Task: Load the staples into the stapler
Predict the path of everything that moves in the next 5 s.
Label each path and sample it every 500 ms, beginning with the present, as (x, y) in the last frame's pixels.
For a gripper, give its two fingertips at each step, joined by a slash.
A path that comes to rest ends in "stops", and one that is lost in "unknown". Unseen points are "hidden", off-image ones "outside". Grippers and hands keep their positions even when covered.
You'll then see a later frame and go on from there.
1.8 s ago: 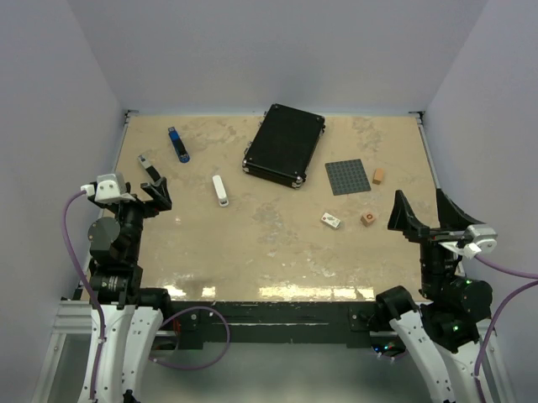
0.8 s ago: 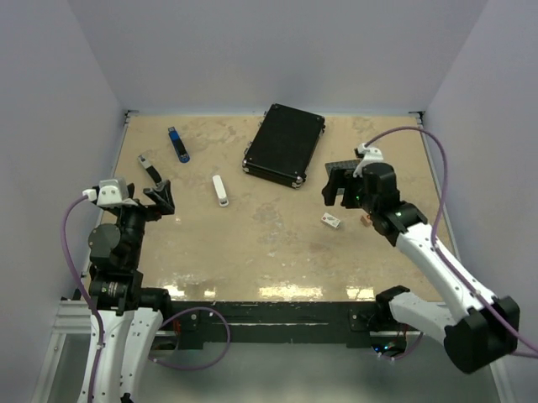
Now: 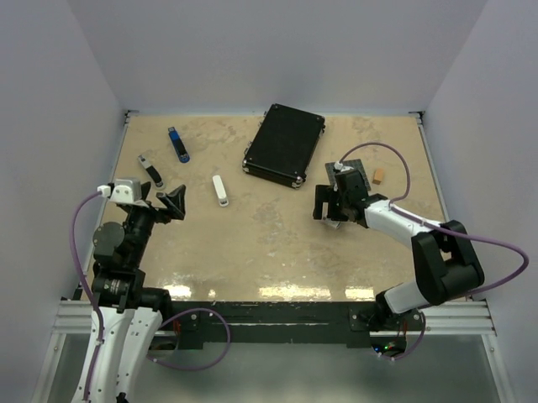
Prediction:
white staple box sleeve: (331, 221) (330, 222) (328, 223) (322, 224) (314, 224) (312, 224) stops
robot's left gripper: (150, 182)/(183, 185) (158, 182)/(189, 187) (164, 183)/(195, 188) (167, 184)/(197, 190) (168, 184)/(198, 190) (170, 186)/(199, 191) (203, 195)/(224, 196) (256, 227)/(276, 226) (282, 230)/(302, 227) (291, 229)/(307, 227) (296, 228)/(309, 226)
robot's right gripper: (314, 214)/(340, 215) (314, 217)/(339, 218) (311, 222)/(335, 222) (304, 228)/(328, 228) (293, 230)/(316, 229) (287, 231)/(310, 229) (312, 204)/(335, 206) (312, 215)/(326, 216) (311, 216)/(321, 217) (312, 221)/(320, 221) (313, 220)/(319, 220)

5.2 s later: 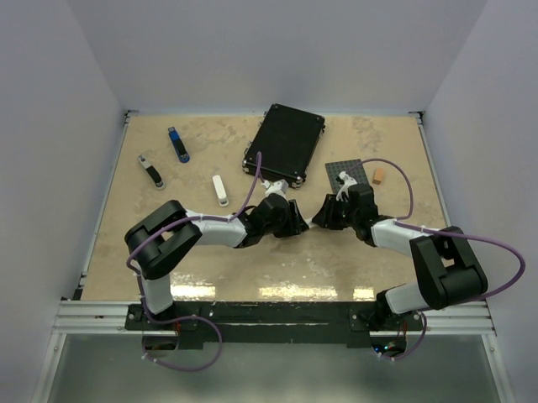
robot's left gripper: (296, 228)/(308, 226) (295, 228)/(307, 226) (294, 226)/(304, 225) (295, 227)/(301, 226) (295, 228)/(300, 227) stops

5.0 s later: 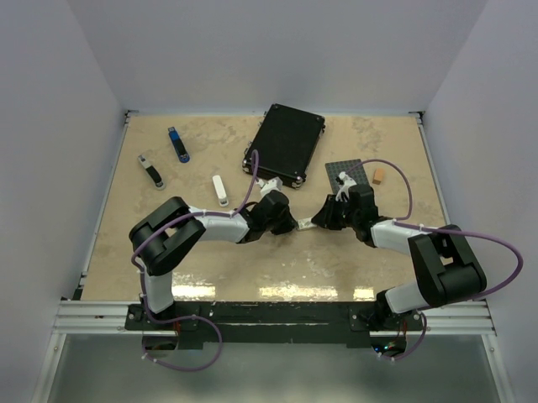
white stapler: (220, 191) (220, 191) (220, 191) (220, 191) (220, 191) (220, 191) (220, 191) (220, 191) hidden (216, 204) (212, 220)
robot's left gripper: (297, 224)/(297, 224) (296, 224)/(296, 224) (294, 223)/(294, 223) (289, 221)/(289, 221) (284, 220)/(284, 220) (284, 219)/(284, 219) (276, 217)/(285, 216) (227, 185)/(254, 176) (208, 201)/(229, 194) (214, 202)/(222, 200) (214, 231)/(223, 229)
robot's right gripper: (312, 220)/(315, 220) (313, 219)/(313, 219) (313, 219)/(313, 219) (315, 218)/(315, 218) (319, 218)/(319, 218) (322, 217)/(322, 217) (319, 212)/(328, 214) (318, 205)/(341, 208) (318, 208)/(341, 210) stops

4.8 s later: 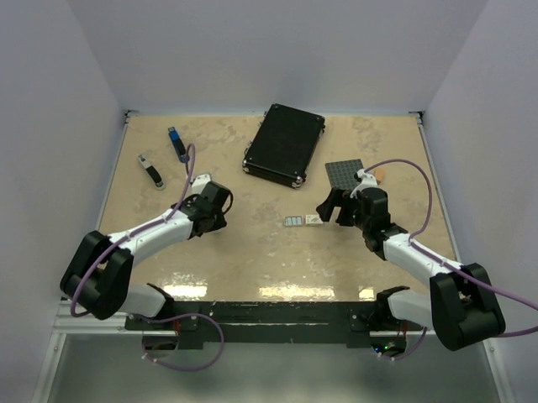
white stapler: (212, 220) hidden hidden (220, 222) (220, 222) (220, 221) (223, 219) (224, 219) (225, 220) (235, 234) (240, 237)
robot's left gripper: (210, 223)/(219, 221) (216, 239)/(238, 233) (237, 231)/(259, 224) (231, 212)/(256, 213) (210, 202)/(229, 223) (211, 208)/(222, 228) (214, 194)/(228, 212) (213, 192)/(231, 202) (221, 206)/(232, 212) (235, 216)/(239, 219) (235, 225)/(240, 228)
robot's right gripper: (317, 208)/(340, 210) (315, 210)/(337, 211) (313, 211)/(336, 212) (305, 212)/(327, 208) (298, 214)/(319, 206) (297, 213)/(318, 205) (297, 213)/(318, 205) (296, 216)/(316, 207) (280, 221)/(297, 215) (263, 226)/(279, 223) (248, 232)/(264, 231)

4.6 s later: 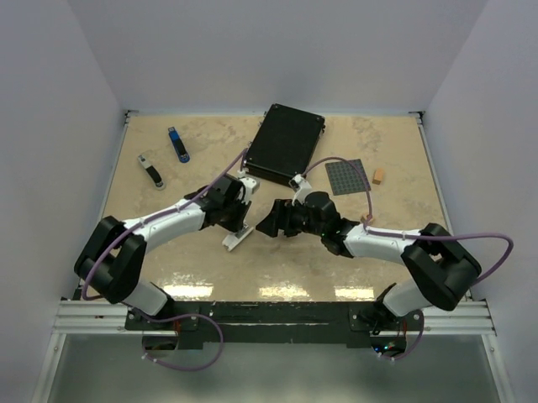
white stapler: (238, 238) (241, 236) (244, 235) (249, 233) (259, 230) (263, 235) (263, 237) (261, 237) (256, 235) (253, 234) (252, 232)
robot's left gripper: (236, 224)/(241, 226) (238, 225)/(243, 227) (237, 224)/(242, 226) (237, 219)/(250, 228) (246, 214)/(258, 240) (262, 218)/(267, 245) (265, 227)/(268, 246) (265, 230)/(267, 241) (257, 226)/(261, 236) (257, 224)/(260, 234) (250, 222)/(255, 232)
robot's right gripper: (256, 227)/(272, 225) (245, 234)/(260, 233) (245, 233)/(253, 230) (251, 231)/(255, 228) (262, 231)/(265, 224) (266, 245)/(268, 236) (268, 244)/(269, 235) (267, 246)/(269, 233) (265, 229)/(275, 215) (261, 227)/(270, 219) (268, 223)/(269, 223)

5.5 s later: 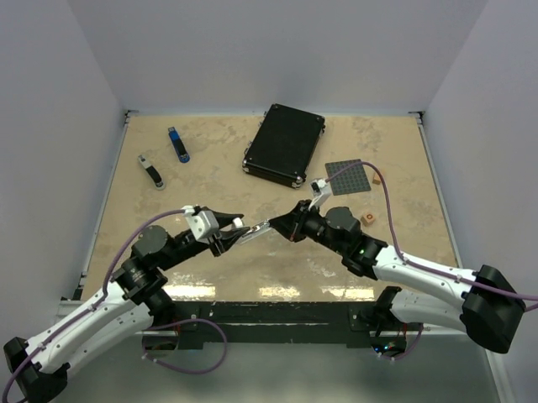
white stapler: (250, 229) (249, 221) (248, 217) (246, 213) (253, 224) (259, 236) (259, 232) (259, 229) (259, 241) (253, 236) (251, 236)
robot's left gripper: (243, 215)/(249, 225) (242, 199)/(249, 209) (224, 171)/(233, 181) (241, 187)/(248, 198) (263, 215)/(265, 228) (264, 217)/(266, 230) (262, 217)/(263, 231) (207, 179)/(233, 205) (158, 177)/(195, 181) (148, 185)/(186, 185) (146, 183)/(184, 183)
robot's right gripper: (269, 222)/(270, 222) (269, 220)/(269, 220) (269, 239)/(270, 239) (273, 231)/(284, 211) (263, 247)/(264, 222) (259, 248)/(257, 231) (256, 239)/(256, 238) (257, 228)/(257, 227) (255, 238)/(255, 238) (248, 234)/(249, 233) (244, 239)/(252, 232)

